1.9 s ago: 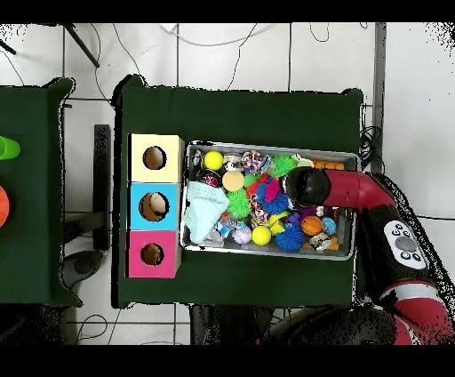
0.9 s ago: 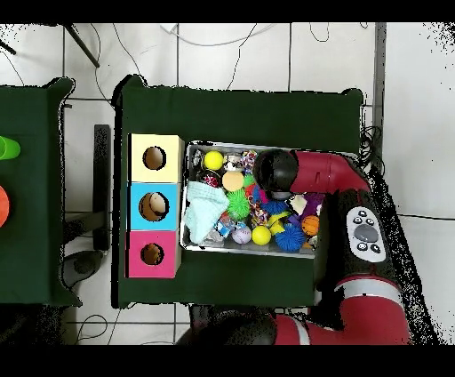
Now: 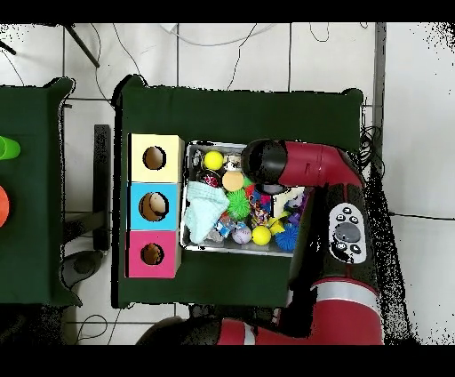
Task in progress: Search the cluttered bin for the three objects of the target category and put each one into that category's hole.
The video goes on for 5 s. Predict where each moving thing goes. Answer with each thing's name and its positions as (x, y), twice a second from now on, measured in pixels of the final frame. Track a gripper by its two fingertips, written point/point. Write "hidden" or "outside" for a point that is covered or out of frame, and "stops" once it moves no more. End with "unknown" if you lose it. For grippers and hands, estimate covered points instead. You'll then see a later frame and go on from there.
cream cloth: (290, 188) (287, 186) (286, 186) (287, 183) (291, 177) (295, 174) stops
gripper: (279, 175)/(280, 175) (276, 174)/(277, 174) (274, 174)/(275, 174) (270, 174)/(285, 174) (269, 171)/(283, 170) (274, 174)/(289, 174) (296, 192)/(311, 193) (338, 217)/(353, 222) (356, 230)/(371, 236) (341, 227)/(356, 231) (329, 223)/(344, 226)

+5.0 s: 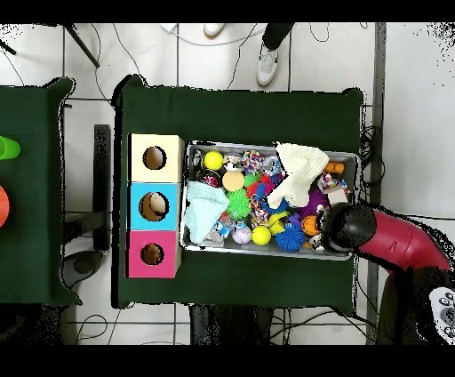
small orange basketball: (311, 225) (311, 225) (311, 225) (310, 225) (311, 225) (311, 228) (311, 228) (309, 225) (304, 223) (291, 220) (283, 217)
gripper: (329, 223)/(344, 226) (324, 223)/(338, 226) (326, 221)/(340, 223) (322, 214)/(337, 215) (325, 216)/(339, 218) (329, 218)/(342, 221) (327, 216)/(338, 218) (330, 216)/(330, 216) (327, 215)/(327, 215) (310, 215)/(310, 215) (291, 204)/(291, 204)

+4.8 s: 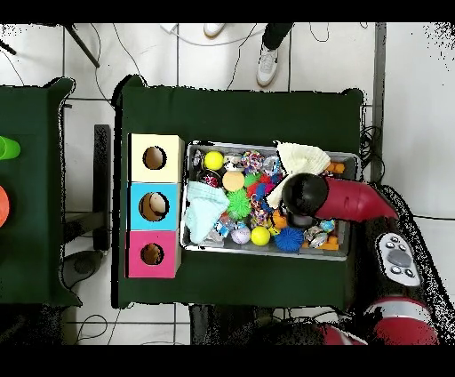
cream cloth: (300, 171) (300, 170) (307, 171) (324, 174) (328, 176) (327, 177) (323, 182) (318, 189) (318, 195) stops
purple spiky ball: hidden (307, 202) (309, 202) (310, 203) (310, 206) (308, 209) (305, 213) (304, 216) stops
gripper: (298, 213)/(298, 213) (280, 189)/(280, 189) (309, 183)/(309, 183) (339, 197)/(348, 200) (332, 198)/(344, 201) (331, 200)/(344, 203) (322, 203)/(336, 205) (314, 211)/(328, 212) (317, 225)/(331, 226) (323, 227)/(336, 229) (323, 226)/(336, 228)

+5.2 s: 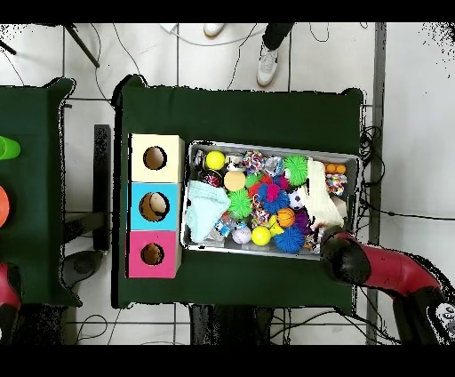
cream cloth: (318, 197) (320, 195) (321, 193) (321, 193) (318, 193) (313, 189) (311, 185) hidden hidden hidden (308, 178)
gripper: (322, 225)/(335, 227) (324, 220)/(334, 221) (331, 217)/(331, 217) (332, 217)/(332, 217) (323, 225)/(323, 225) (307, 217)/(307, 217) (296, 188)/(296, 188) (293, 172)/(293, 172) (292, 176)/(306, 178) (296, 177)/(310, 178) (299, 183)/(314, 184)

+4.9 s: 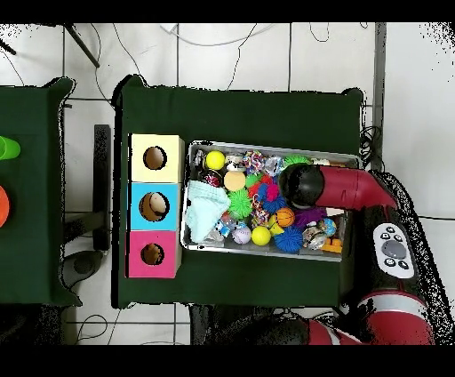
gripper: (298, 183)/(312, 185) (300, 180)/(315, 182) (295, 175)/(311, 176) (292, 174)/(308, 175) (273, 179)/(289, 179) (255, 195)/(270, 195) (245, 211)/(259, 213) (235, 215)/(249, 216) (228, 222)/(241, 223) (235, 228)/(247, 229) (237, 225)/(250, 227)

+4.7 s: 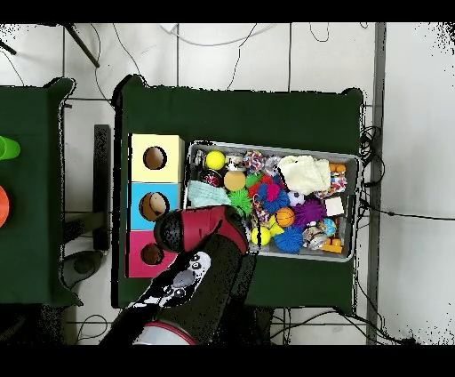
gripper: (235, 227)/(248, 229) (236, 221)/(249, 224) (228, 201)/(241, 203) (254, 170)/(266, 172) (252, 174)/(264, 177) (240, 174)/(253, 178) (232, 167)/(246, 172) (234, 178)/(247, 183) (231, 190)/(243, 194) (213, 204)/(225, 205) (220, 207)/(231, 209)

